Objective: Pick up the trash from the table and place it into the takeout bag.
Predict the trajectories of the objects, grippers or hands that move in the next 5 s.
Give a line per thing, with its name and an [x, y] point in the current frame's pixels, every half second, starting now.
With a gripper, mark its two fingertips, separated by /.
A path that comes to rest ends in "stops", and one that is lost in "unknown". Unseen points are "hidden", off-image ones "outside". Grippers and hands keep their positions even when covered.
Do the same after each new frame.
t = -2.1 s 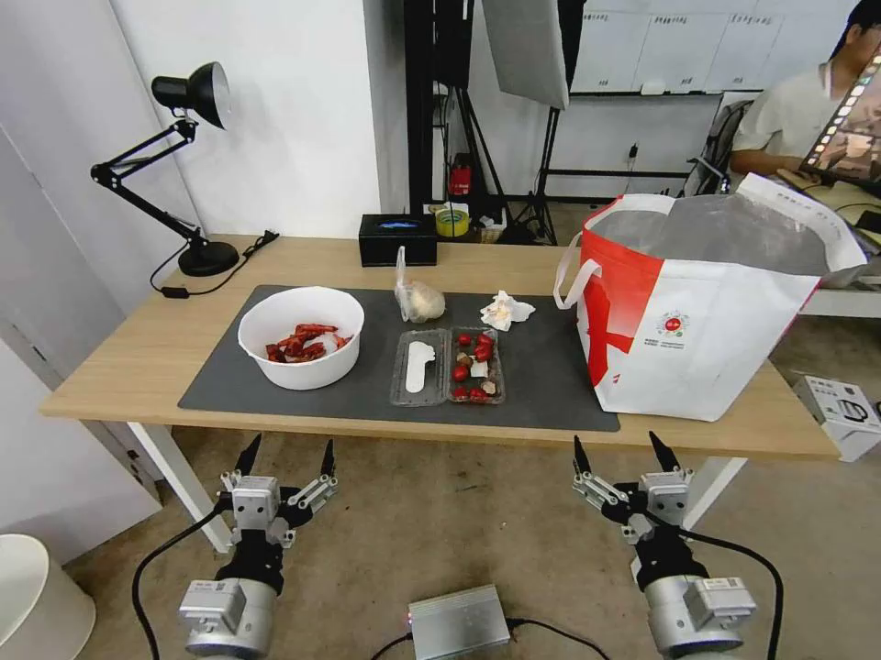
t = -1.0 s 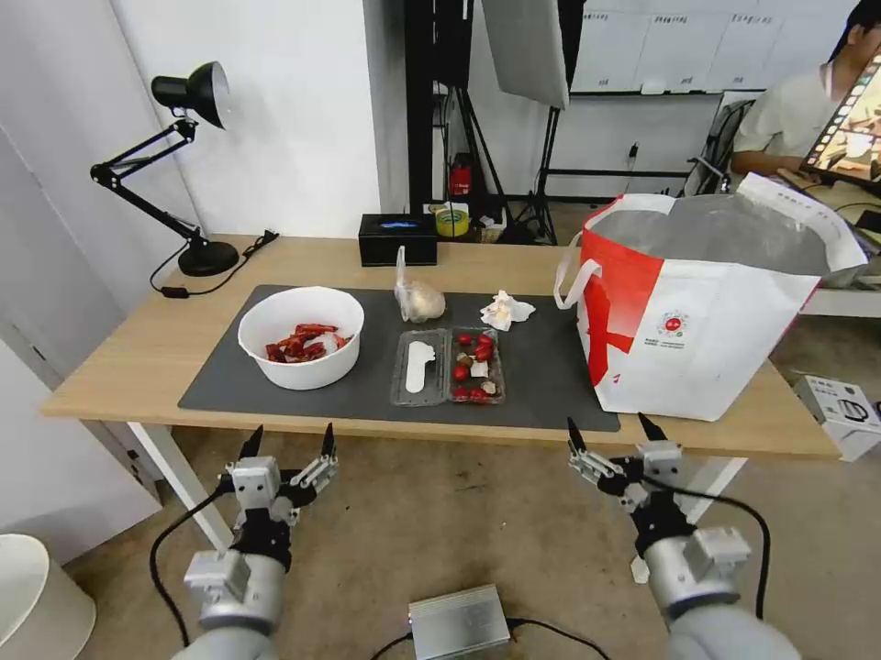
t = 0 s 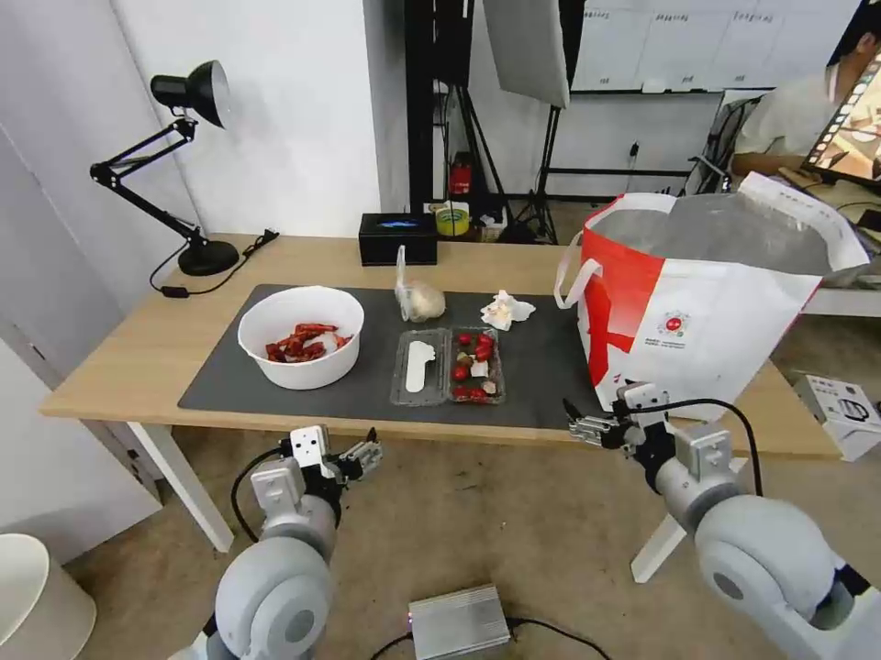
robot's left gripper: [313, 444]/[374, 430] [336, 434]/[391, 409] [357, 430]/[404, 397] [391, 424]/[427, 379] [414, 418]/[446, 370] [418, 417]/[450, 370] [431, 417]/[465, 374] [430, 413]/[464, 370] stops

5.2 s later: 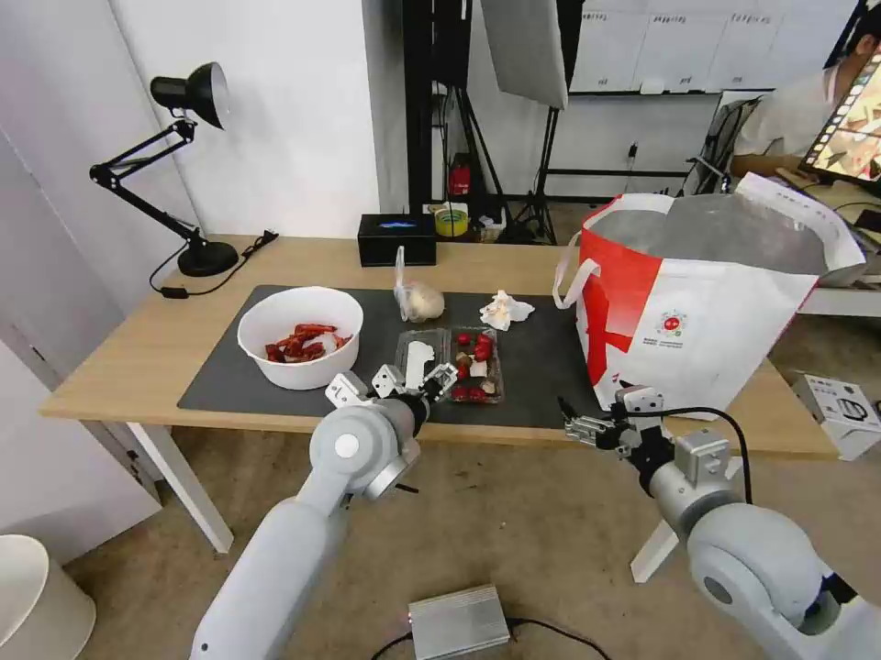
clear plastic clamshell box with fruit scraps: [449, 366] [448, 366] [447, 364] [453, 363] [462, 362] stops
robot's left gripper: [424, 410]/[457, 369] [419, 407]/[451, 365] [414, 402]/[444, 357] [414, 400]/[445, 356] [411, 375]/[441, 329] [416, 371]/[445, 325] [422, 359]/[453, 314] [453, 320]/[472, 296] [493, 310]/[493, 310] [492, 328]/[492, 328] [473, 344]/[474, 344]
robot's right gripper: [623, 385]/[561, 401] [622, 387]/[560, 403] [621, 387]/[559, 404] [620, 387]/[559, 404] [620, 389]/[558, 406] [620, 388]/[558, 405] [622, 387]/[559, 404] [624, 386]/[561, 402] [626, 383]/[563, 399] [627, 376]/[564, 389] [630, 372]/[566, 383]

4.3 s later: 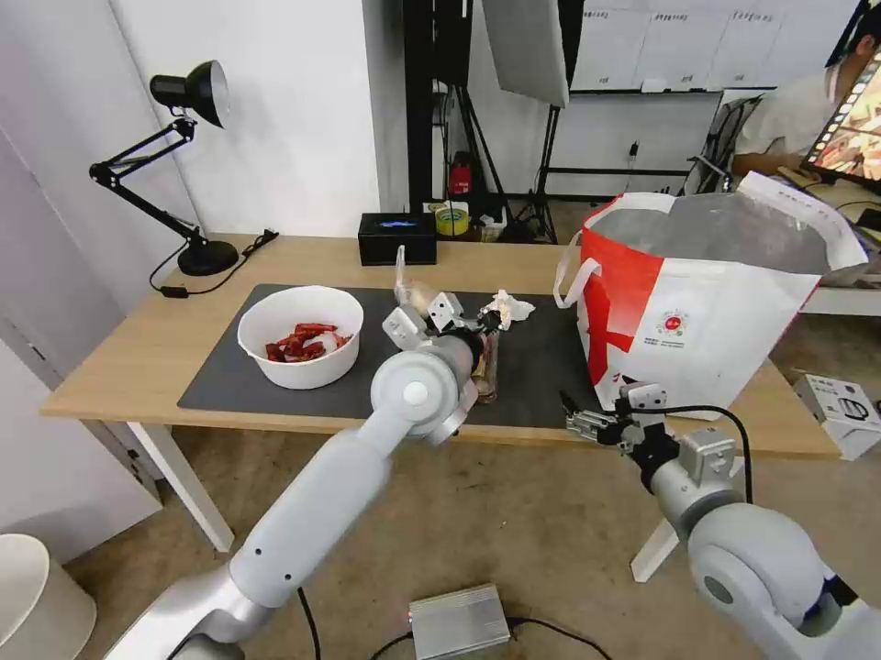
robot's left gripper: [498, 314]/[498, 314] [478, 343]/[478, 343] [476, 354]/[476, 354] [475, 356]/[475, 356] [476, 362]/[477, 362] [473, 357]/[473, 357] [461, 362]/[461, 362] [464, 370]/[465, 370] stops
robot's right gripper: [625, 380]/[562, 395] [630, 371]/[566, 384] [628, 372]/[567, 376] [623, 369]/[565, 364] [618, 367]/[565, 355] [611, 368]/[562, 350] [609, 361]/[562, 341] [601, 363]/[557, 340] [585, 363]/[543, 338] [560, 365]/[520, 336] [540, 353]/[501, 323]

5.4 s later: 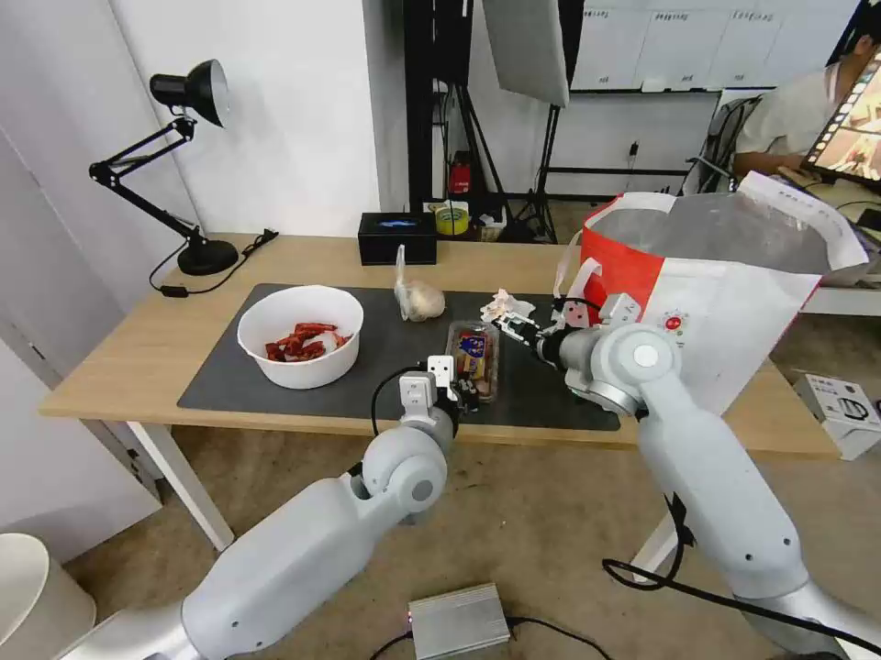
robot's left gripper: [467, 374]/[467, 374] [466, 374]/[466, 374] [466, 375]/[466, 375] [466, 377]/[466, 377] [465, 376]/[466, 376] [465, 375]/[465, 375] [466, 376]/[466, 376] [467, 376]/[467, 376] [466, 374]/[467, 374] [461, 362]/[462, 362] [442, 359]/[468, 357]
robot's right gripper: [533, 354]/[494, 323] [522, 355]/[483, 325] [513, 357]/[474, 326] [514, 360]/[475, 329] [509, 358]/[470, 328] [505, 360]/[466, 330] [501, 360]/[465, 331] [492, 354]/[476, 342] [489, 351]/[489, 350] stops

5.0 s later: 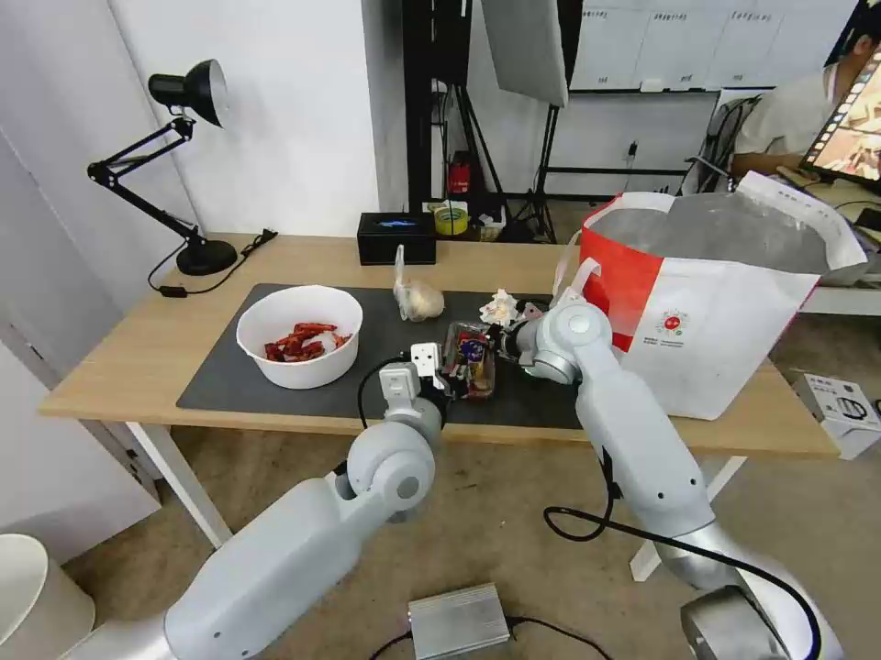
clear plastic clamshell box with fruit scraps: [468, 360] [469, 357] [469, 342] [464, 301] [471, 253] [506, 208] [577, 178] [621, 176] [648, 193] [674, 209] [685, 201]
robot's left gripper: [442, 359]/[468, 357] [403, 360]/[459, 353] [381, 365]/[437, 358] [346, 374]/[403, 364] [328, 374]/[386, 362] [327, 374]/[385, 362] [332, 379]/[390, 367] stops
robot's right gripper: [487, 347]/[487, 347] [489, 339]/[488, 339] [489, 326]/[489, 326] [486, 279]/[486, 279] [489, 227]/[489, 227] [526, 175]/[526, 175] [600, 137]/[600, 136] [679, 134]/[679, 134] [707, 164]/[707, 164] [723, 184]/[723, 183] [722, 188]/[722, 188]

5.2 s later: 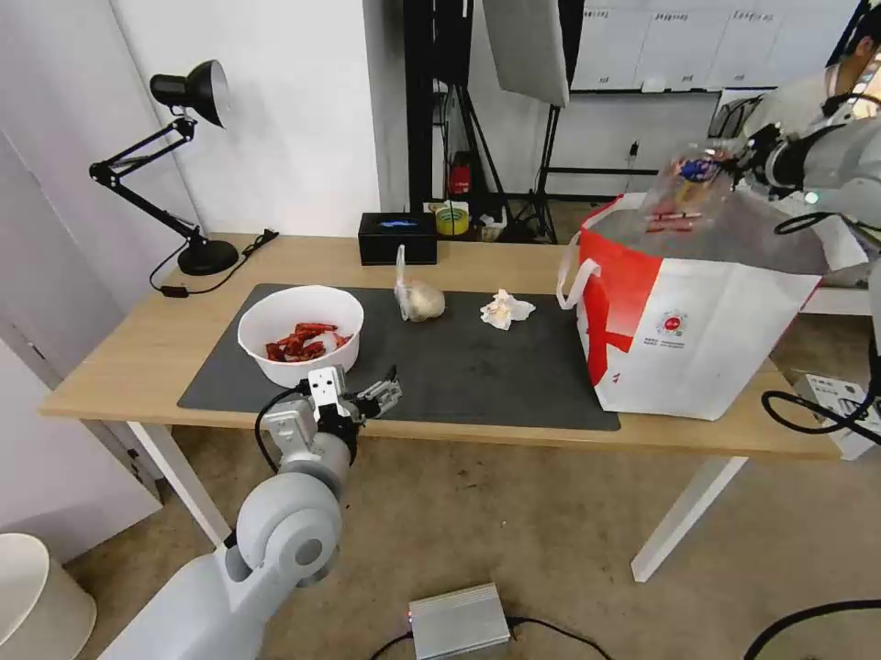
clear plastic clamshell box with fruit scraps: [686, 191] [704, 199] [711, 219] [708, 227] [706, 220] [703, 225] [699, 234] [692, 264] [692, 264] [692, 264] hidden
robot's left gripper: [337, 380]/[395, 368] [341, 381]/[399, 369] [341, 382]/[398, 370] [340, 382]/[398, 370] [341, 383]/[399, 371] [342, 382]/[400, 370] [343, 382]/[401, 370] [344, 383]/[402, 370] [337, 378]/[395, 364] [332, 370]/[392, 359] [324, 356]/[386, 353]
robot's right gripper: [726, 168]/[726, 168] [751, 166]/[751, 165] [754, 198]/[754, 198] [749, 209]/[749, 208] [754, 187]/[754, 186] [748, 202]/[748, 202] [745, 203]/[741, 196] [759, 212]/[735, 175] [766, 185]/[730, 134] [730, 115]/[671, 106] [682, 190]/[623, 205]

